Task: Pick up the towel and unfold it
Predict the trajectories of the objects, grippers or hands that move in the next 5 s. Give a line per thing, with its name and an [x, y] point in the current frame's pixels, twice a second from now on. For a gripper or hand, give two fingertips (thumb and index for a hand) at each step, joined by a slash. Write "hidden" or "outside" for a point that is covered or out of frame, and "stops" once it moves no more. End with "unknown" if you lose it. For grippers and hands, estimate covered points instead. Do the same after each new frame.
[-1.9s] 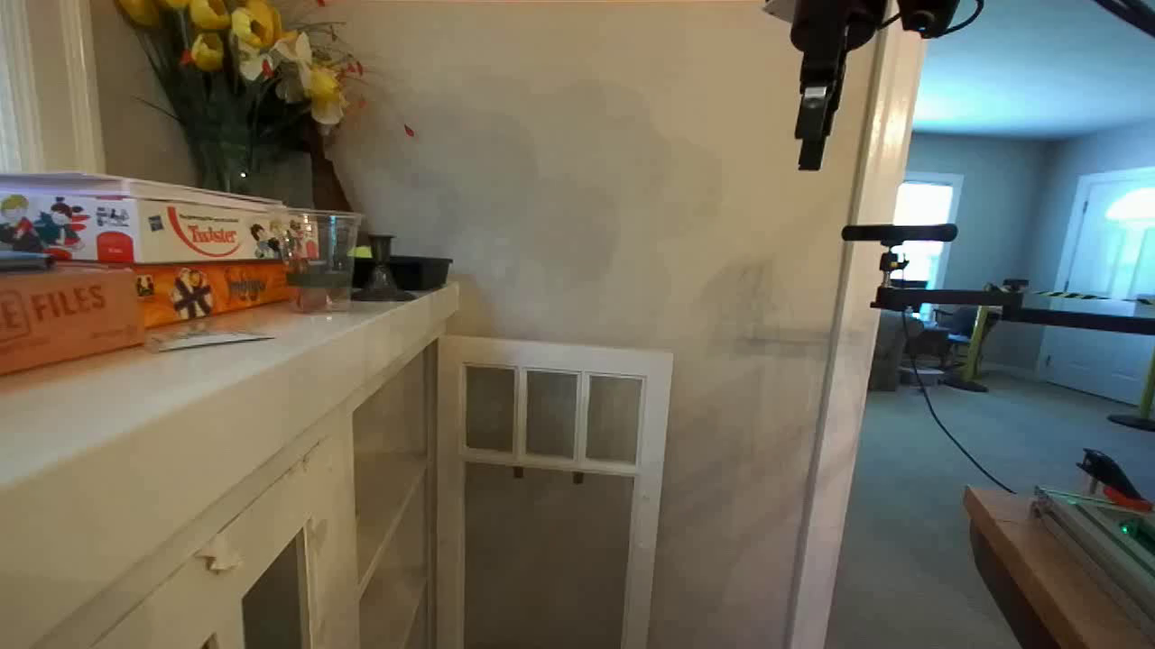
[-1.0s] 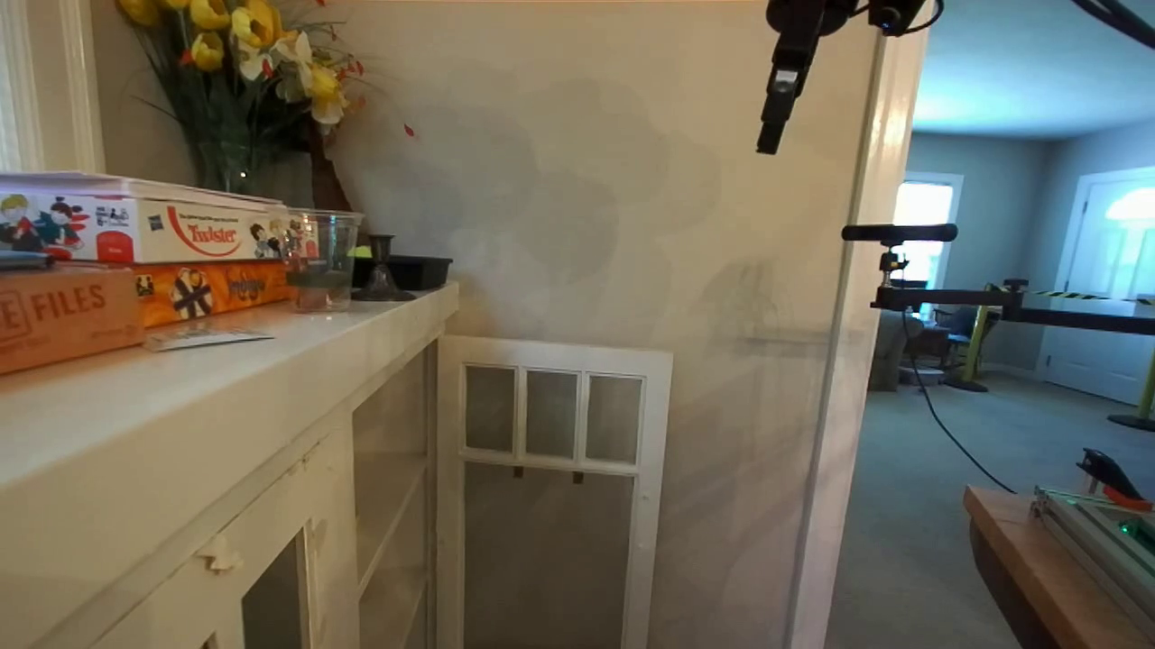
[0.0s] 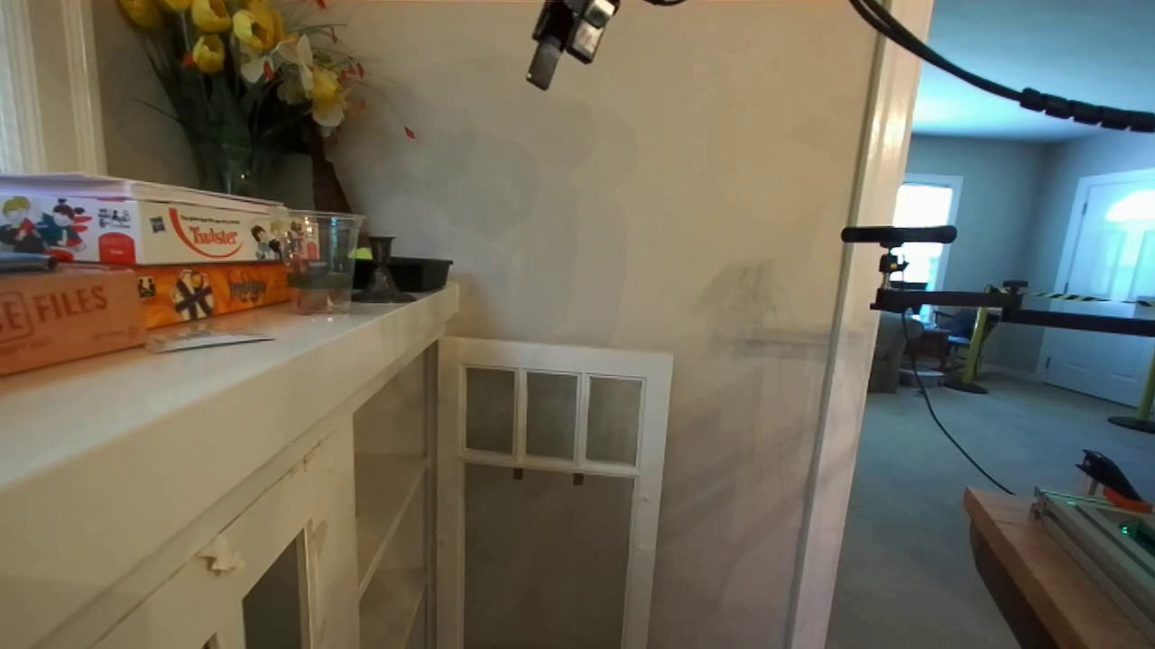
gripper: [539, 84]/[575, 59] [388, 5]/outside outside outside outside outside outside outside outside outside outside

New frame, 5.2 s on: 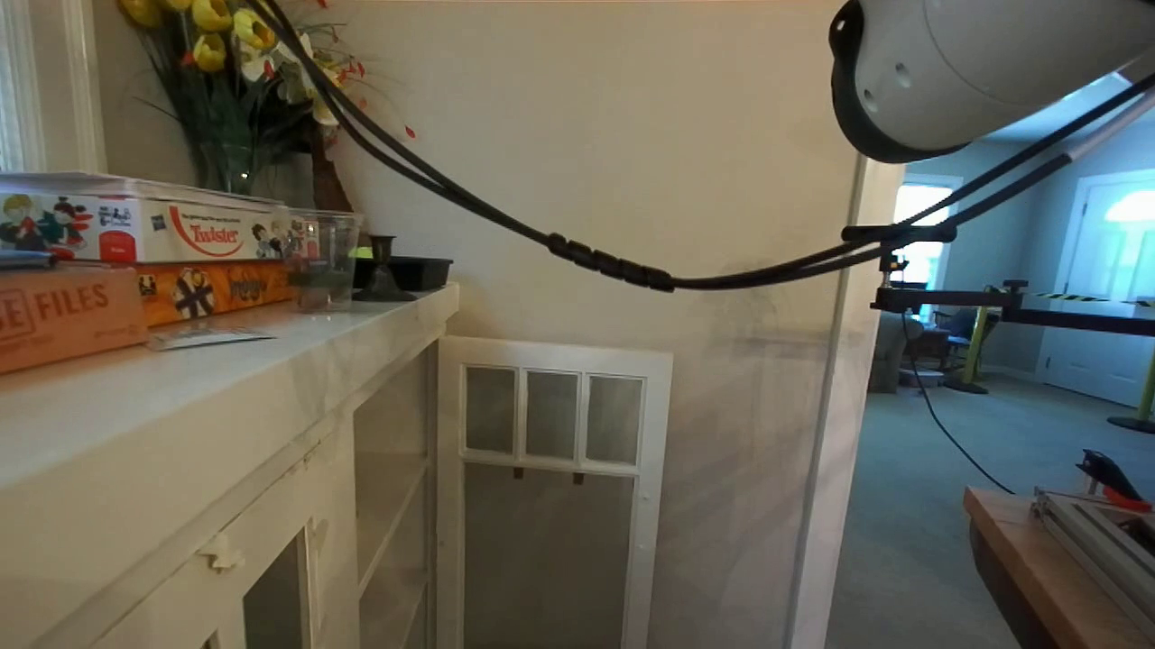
white towel: hidden [17, 104] [53, 131] [38, 132] [72, 103] [103, 106] [117, 138] [80, 207] [25, 284] [17, 281] [38, 215]
human hand: outside outside [1142, 233]/[1132, 250] [1117, 228]/[1111, 244] [1107, 179]/[1096, 196] outside outside outside outside [1151, 217]/[1146, 230] [1150, 265]/[1142, 278]

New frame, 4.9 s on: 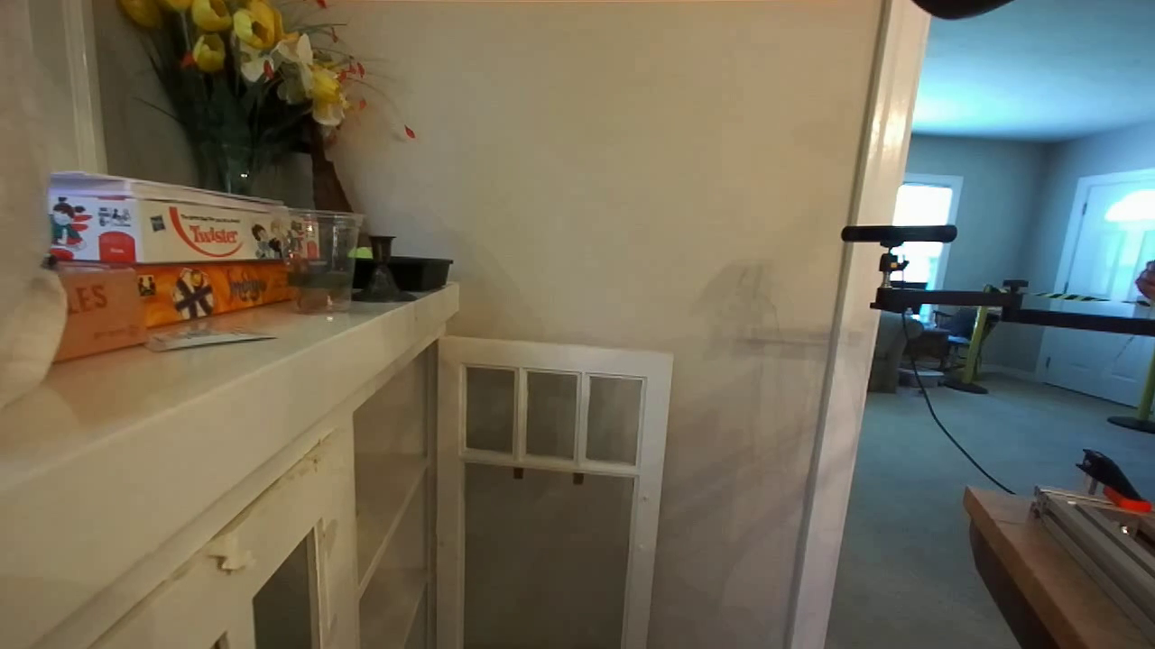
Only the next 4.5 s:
white towel: [22, 216] [81, 212] [97, 202] [110, 224] [123, 246] [134, 263] stops
human hand: [1150, 265]/[1142, 278] outside [1142, 301]/[1130, 312] [1144, 301]/[1132, 313] [1145, 301]/[1135, 313] [1146, 301]/[1137, 314] outside outside outside outside
gripper: outside outside outside outside [281, 82]/[277, 82] [238, 22]/[195, 15] outside outside outside [153, 59]/outside

